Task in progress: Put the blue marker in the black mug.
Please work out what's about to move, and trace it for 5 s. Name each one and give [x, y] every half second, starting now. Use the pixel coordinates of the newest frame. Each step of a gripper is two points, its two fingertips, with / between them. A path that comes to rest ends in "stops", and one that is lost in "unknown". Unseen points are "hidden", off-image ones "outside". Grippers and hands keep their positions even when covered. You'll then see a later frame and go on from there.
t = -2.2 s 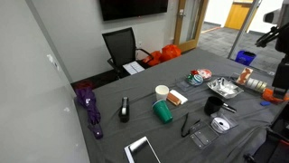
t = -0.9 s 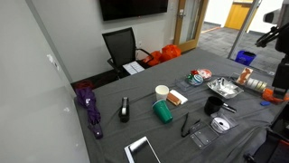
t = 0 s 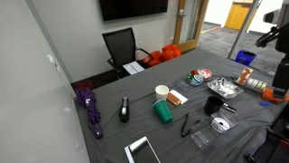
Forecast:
gripper: [286, 79]/[277, 95] [266, 81]/[257, 93] [247, 86]/[239, 94] [251, 83]/[245, 91] [251, 83]/[246, 91] [251, 83]/[245, 90] [245, 89]/[238, 96] [246, 94]/[241, 100] [246, 92]/[245, 99] stops

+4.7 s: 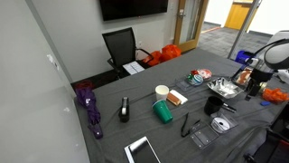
gripper: [247, 91]/[247, 99] [244, 92]/[245, 100] [242, 93]/[243, 101] [242, 98]/[242, 106] [239, 102]/[239, 110] [232, 106]/[232, 111] [228, 107]/[228, 111] [228, 108]/[227, 111] [228, 109]/[228, 110] [228, 109]/[228, 110] [232, 112]/[232, 114]

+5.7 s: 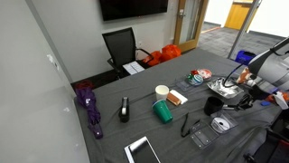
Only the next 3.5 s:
blue marker: [228, 106] [232, 105] [237, 104] [240, 101] [243, 94] [237, 96] [229, 97] [225, 98]
gripper: [237, 109]/[237, 110] [236, 105]/[236, 106] [243, 105]/[243, 107] [256, 96]/[256, 97] [260, 90]/[260, 91] [250, 93]/[250, 93] [239, 93]/[238, 93] [233, 96]/[231, 96]

